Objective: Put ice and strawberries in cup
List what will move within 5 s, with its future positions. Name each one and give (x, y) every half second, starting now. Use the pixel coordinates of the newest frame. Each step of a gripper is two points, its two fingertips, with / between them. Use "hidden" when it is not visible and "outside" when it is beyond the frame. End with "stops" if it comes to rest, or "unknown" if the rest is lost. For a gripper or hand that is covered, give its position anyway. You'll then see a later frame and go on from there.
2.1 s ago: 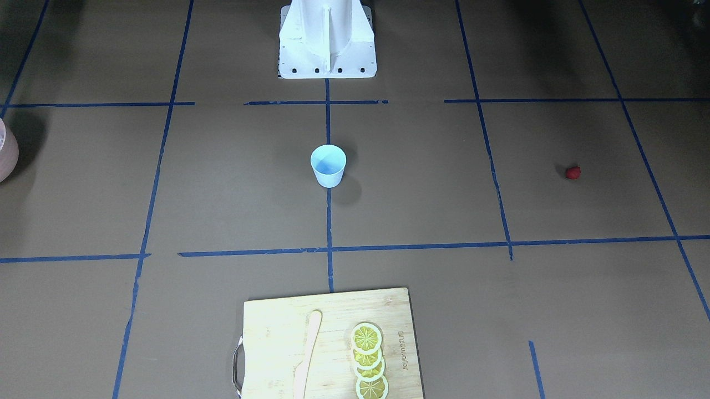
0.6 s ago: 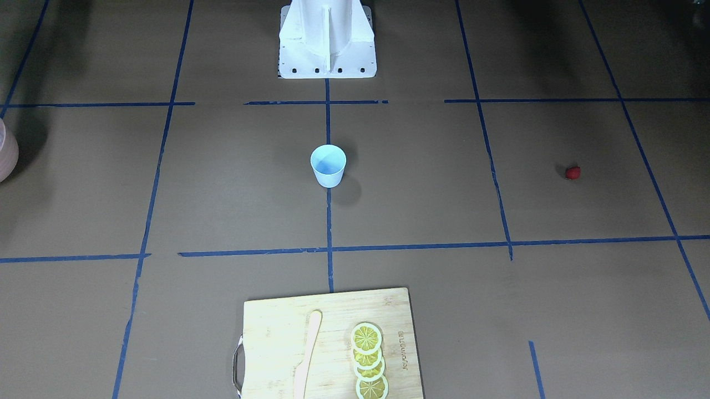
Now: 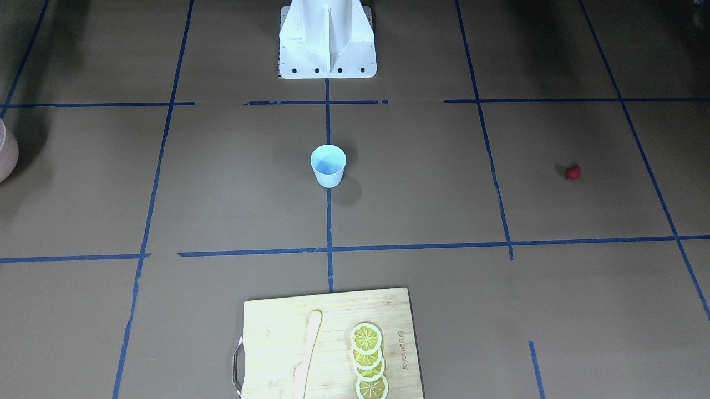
clear ice cube: hidden hidden hidden hidden hidden hidden hidden hidden hidden (60, 166) (170, 155)
left gripper: outside outside outside outside outside outside outside outside outside (51, 168)/(69, 164) (161, 157)/(180, 154)

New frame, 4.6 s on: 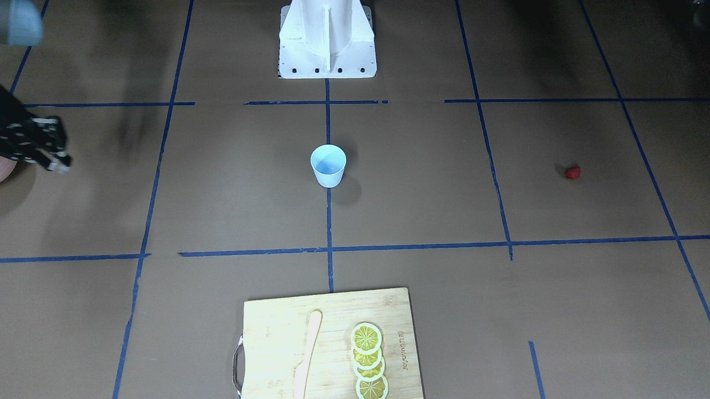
clear ice cube: (60, 166) (193, 153) (263, 148) (293, 148) (323, 148) hidden hidden hidden hidden hidden hidden
left gripper: (51, 168)/(69, 164) (184, 155)/(203, 152) (255, 150)/(273, 148) (284, 150)/(303, 149) (314, 150)/(332, 149) (308, 148)/(339, 149) (294, 147)/(340, 149) (194, 144)/(246, 139) (138, 143)/(192, 134) outside outside

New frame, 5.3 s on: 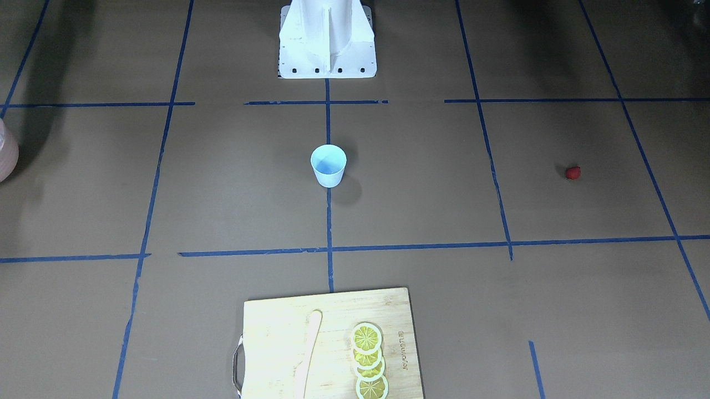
clear ice cube: hidden hidden hidden hidden hidden hidden hidden hidden hidden (231, 162) (249, 159)
left gripper: outside outside outside outside outside outside outside outside outside (224, 164)/(240, 162) (242, 161)/(257, 159)

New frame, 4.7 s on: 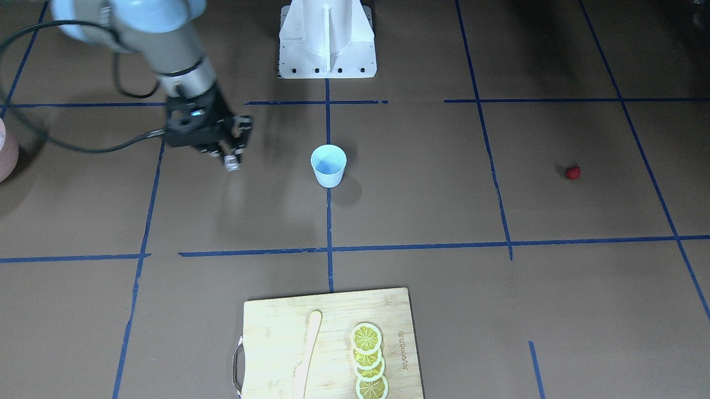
clear ice cube: (231, 162) (263, 157) (295, 152) (328, 148) (330, 156) (330, 165) stops
left gripper: (224, 164)/(240, 162) (256, 159)/(271, 157) (289, 154)/(303, 153) (321, 149)/(334, 149) (307, 151)/(333, 151) (290, 155)/(329, 154) (281, 156)/(327, 155) outside outside outside outside

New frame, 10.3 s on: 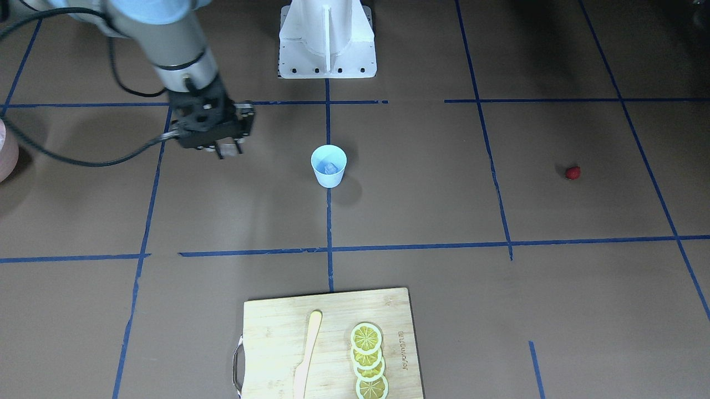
clear ice cube: (229, 149) (282, 147) (332, 147) (330, 154) (329, 160) (327, 167) stops
left gripper: (221, 157)/(241, 153) (273, 155)/(292, 152) (321, 154)/(339, 152) (285, 164)/(316, 161) (250, 175)/(294, 169) (214, 185)/(271, 177) (118, 200)/(179, 188) outside outside outside outside

